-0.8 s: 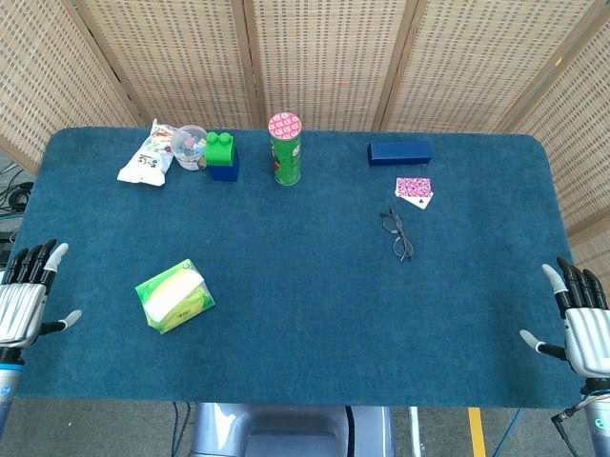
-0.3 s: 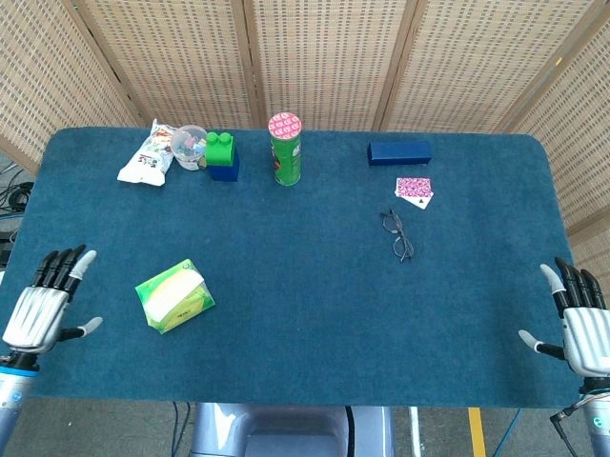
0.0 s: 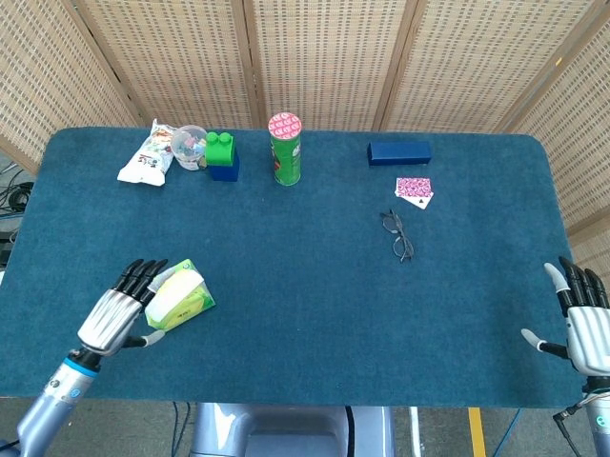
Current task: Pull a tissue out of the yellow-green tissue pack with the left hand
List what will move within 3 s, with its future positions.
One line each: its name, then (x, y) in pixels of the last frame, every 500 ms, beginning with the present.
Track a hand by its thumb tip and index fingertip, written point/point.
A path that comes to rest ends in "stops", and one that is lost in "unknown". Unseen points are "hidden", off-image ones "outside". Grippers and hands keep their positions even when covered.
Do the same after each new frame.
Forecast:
white tissue: (174, 294) (174, 294) (174, 291) (167, 287) (134, 254) (110, 219) (149, 216)
left hand: (162, 333)/(173, 271) (171, 322)/(189, 254) (168, 307)/(181, 281) (162, 294)/(170, 281) (116, 263)/(125, 239) (94, 214)/(100, 199) (140, 228)/(147, 217)

